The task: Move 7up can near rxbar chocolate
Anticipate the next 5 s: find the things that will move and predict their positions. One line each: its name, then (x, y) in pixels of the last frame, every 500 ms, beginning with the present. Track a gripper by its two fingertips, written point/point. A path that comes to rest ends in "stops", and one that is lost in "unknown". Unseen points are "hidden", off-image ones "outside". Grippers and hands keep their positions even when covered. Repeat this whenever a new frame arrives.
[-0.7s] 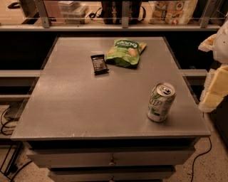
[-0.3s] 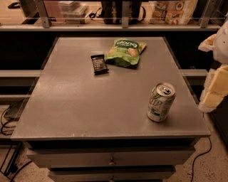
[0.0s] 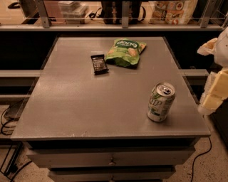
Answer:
green and silver 7up can: (161, 102) (161, 102) (161, 102) (161, 102) (160, 101) (163, 95) (166, 77) (159, 78) (141, 74) (120, 68) (114, 64)
robot gripper: (198, 52)/(203, 111) (186, 60)/(193, 118) (173, 65)/(181, 120) (161, 70)/(168, 118) (155, 82)/(158, 107) (158, 78)/(161, 99) (161, 60)/(162, 80) (155, 61)/(155, 80) (137, 58)/(136, 76) (116, 52)/(114, 69) (111, 48)/(109, 64)

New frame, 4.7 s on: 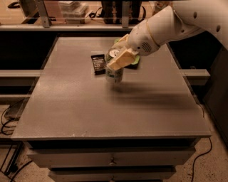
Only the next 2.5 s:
green and silver 7up can: (114, 66) (114, 63) (113, 59) (113, 58) (116, 59) (117, 60)
robot gripper: (112, 50)/(109, 66) (111, 47)/(109, 63) (110, 45)/(108, 59) (112, 41)/(108, 58) (119, 36)/(111, 62) (124, 33)/(113, 64)

